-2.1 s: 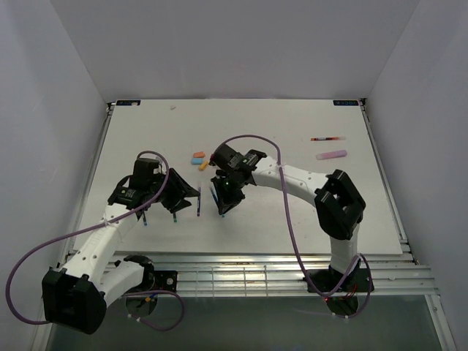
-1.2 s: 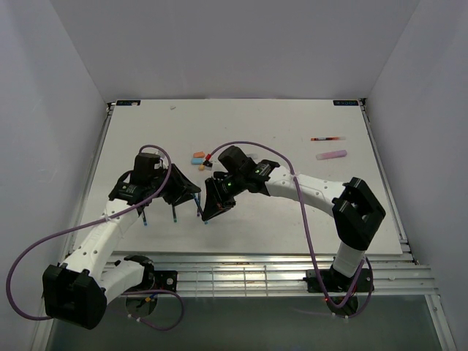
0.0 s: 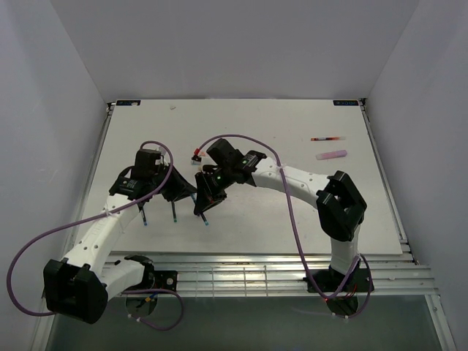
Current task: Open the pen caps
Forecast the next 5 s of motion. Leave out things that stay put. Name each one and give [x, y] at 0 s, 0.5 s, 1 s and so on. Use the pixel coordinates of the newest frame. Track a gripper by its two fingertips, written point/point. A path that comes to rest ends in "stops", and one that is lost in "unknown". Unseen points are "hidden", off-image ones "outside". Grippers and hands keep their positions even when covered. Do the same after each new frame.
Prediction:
teal pen: [200, 208] [225, 243] [235, 206] [248, 190] [248, 184] [244, 184] stops
clear pen cap: [192, 193] [193, 181] [196, 179] [195, 175] [195, 172] [194, 171] [194, 170] [194, 170] [194, 170] [194, 170] hidden
robot's left gripper: [195, 191]/[196, 190] [191, 178]/[192, 177] [192, 177]/[193, 176] [195, 172]/[196, 171] [192, 171]/[192, 169] [192, 172]/[193, 171] [192, 174]/[195, 169] [188, 172]/[192, 167] [180, 183]/[183, 178] [172, 196]/[176, 191] [169, 207]/[173, 201]
robot's right gripper: [195, 213]/[196, 213] [222, 245]/[223, 245] [233, 209]/[234, 209] [256, 186]/[257, 185] [247, 186]/[248, 185] [242, 185]/[244, 184] [242, 186]/[245, 183] [235, 180]/[240, 176] [212, 192]/[221, 189] [197, 202]/[207, 201] [196, 205]/[205, 204]

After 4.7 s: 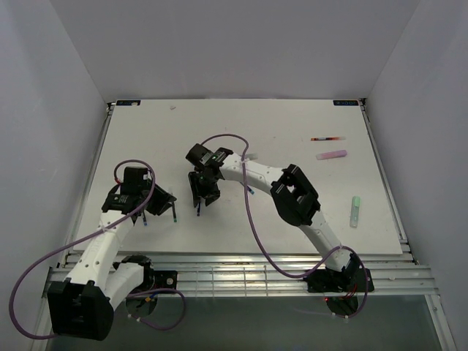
clear pen cap: [194, 170] hidden hidden [194, 170] [194, 170] [194, 170] [194, 170] hidden hidden [191, 175] [192, 185]
purple pen: [199, 200] [199, 200] [204, 202] [209, 205] [200, 210] [193, 209] [191, 209] [191, 209] [209, 222] [233, 219] [244, 196]
clear pen cap: hidden hidden hidden [201, 191] [190, 196] [185, 195] [183, 195] [183, 195] [188, 182] [191, 175] [192, 185]
robot's left gripper: [171, 204]/[175, 198] [168, 206]/[172, 201] [168, 207]/[172, 202] [178, 203]/[185, 195] [182, 196]/[189, 189] [183, 196]/[190, 189] [186, 194]/[187, 192] [185, 195]/[186, 193] [187, 173]/[188, 171] [188, 177]/[189, 176] [192, 186]/[193, 184]
robot's right gripper: [196, 205]/[206, 204] [198, 206]/[204, 206] [209, 209]/[209, 209] [214, 213]/[214, 212] [203, 217]/[204, 217] [197, 216]/[197, 216] [191, 216]/[195, 215] [188, 208]/[188, 208] [210, 229]/[210, 229] [231, 201]/[231, 201] [242, 193]/[243, 193]

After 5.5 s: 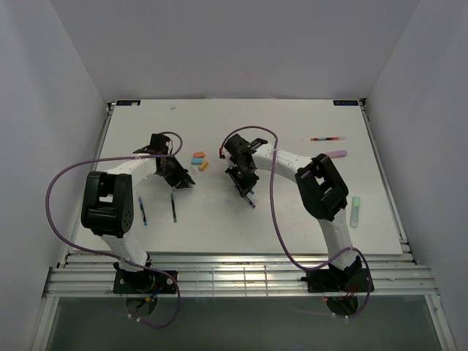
green pen: [173, 205] [173, 205] [173, 205] [173, 205] [173, 205] [173, 205] [172, 205] [179, 202] [192, 203] [201, 214] [211, 220]
clear pen cap: [171, 192] [171, 192] [171, 192] [171, 192] [171, 192] [171, 192] [169, 193] [174, 189] [186, 187] stops
robot's left gripper: [192, 185]/[194, 183] [190, 188]/[195, 184] [182, 181]/[188, 175] [164, 189]/[172, 184] [162, 191]/[171, 187] [165, 193]/[173, 190] [168, 194]/[169, 193] [174, 189]/[176, 188] [185, 187]/[186, 185] [185, 192]/[186, 191] [181, 172]/[182, 171]
robot's right gripper: [243, 195]/[244, 194] [240, 193]/[243, 191] [236, 186]/[242, 183] [239, 191]/[245, 188] [242, 196]/[248, 193] [242, 198]/[248, 195] [241, 201]/[247, 198] [220, 203]/[227, 200] [191, 214]/[198, 212] [189, 218]/[190, 218] [210, 246]/[211, 246]

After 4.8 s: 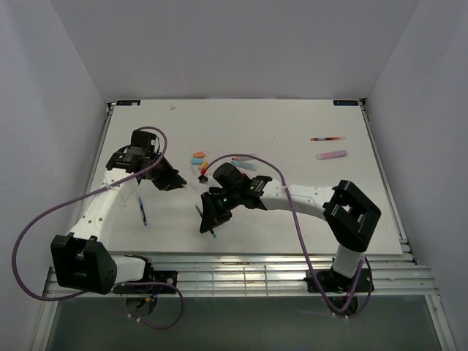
clear pen cap: [193, 185] [193, 185] [193, 185] [193, 185] [193, 185] [194, 174] stops
green pen: [205, 221] [220, 219] [239, 204] [241, 202] [242, 204] [245, 201] stops
clear pen cap: [186, 186] [184, 181] [186, 198] [193, 196] stops
robot's left gripper: [184, 184]/[185, 183] [181, 178]/[182, 177] [185, 196]/[186, 195] [192, 194]/[193, 193] [189, 195]/[194, 191] [168, 183]/[182, 173] [128, 198]/[143, 191] [130, 198]/[144, 193] [131, 197]/[146, 194] [134, 194]/[143, 192] [139, 194]/[141, 194]
robot's right gripper: [200, 230]/[201, 230] [216, 227]/[217, 227] [237, 212]/[238, 211] [242, 209]/[244, 208] [241, 209]/[246, 206] [239, 197]/[247, 192] [245, 213]/[253, 208] [248, 215]/[256, 210] stops

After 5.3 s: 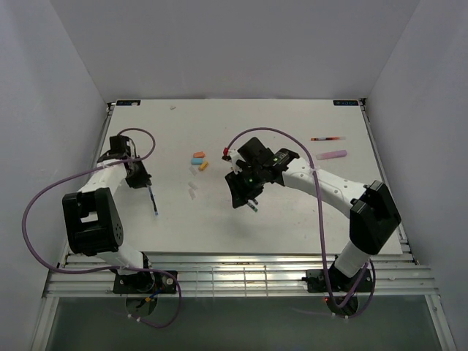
blue pen: [152, 198] [172, 188] [192, 188] [205, 197] [224, 218] [246, 205] stops
clear pen cap: [148, 185] [167, 174] [185, 172] [193, 171] [185, 163] [190, 193] [190, 198] stops
robot's left gripper: [148, 185]/[149, 184] [189, 165]/[190, 164] [193, 168]/[194, 167] [193, 173]/[194, 172] [182, 156]/[183, 154] [187, 190]/[188, 189] [189, 196]/[190, 194] [187, 201]/[190, 199] [183, 200]/[189, 194] [180, 188]/[187, 182] [188, 194]/[195, 190]
robot's right gripper: [234, 206]/[241, 201] [203, 196]/[210, 194] [194, 193]/[198, 192] [203, 201]/[204, 201] [222, 222]/[223, 222] [249, 208]/[250, 208] [251, 206]/[251, 206] [248, 209]/[252, 206] [246, 209]/[252, 204] [254, 177]/[262, 174] [328, 168]/[338, 172]

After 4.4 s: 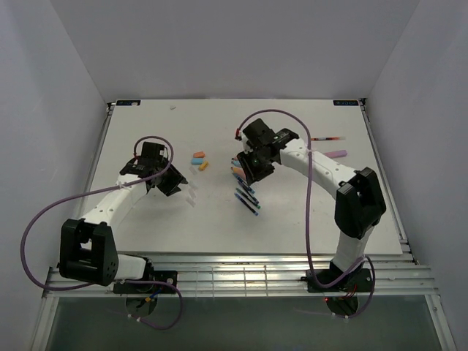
light green highlighter: hidden hidden [355, 211] [353, 208] [351, 205] [334, 197] [256, 174] [231, 191] [220, 192] [214, 194] [214, 195]
robot's left gripper: [180, 189]/[186, 182] [187, 191]/[194, 186] [194, 193]/[201, 189] [196, 197]/[202, 193] [195, 198]/[201, 194] [195, 195]/[201, 191] [202, 180]/[211, 172] [205, 181]/[215, 173] [211, 183]/[220, 175] [215, 182]/[218, 180] [214, 182]/[217, 180]
robot's right gripper: [249, 183]/[257, 179] [318, 165]/[328, 169] [346, 194]/[364, 203] [347, 211]/[365, 218] [351, 214]/[357, 217] [338, 199]/[344, 200] [250, 182]/[255, 181] [231, 198]/[236, 198] [218, 198]/[222, 198] [213, 200]/[217, 199] [211, 199]/[215, 199]

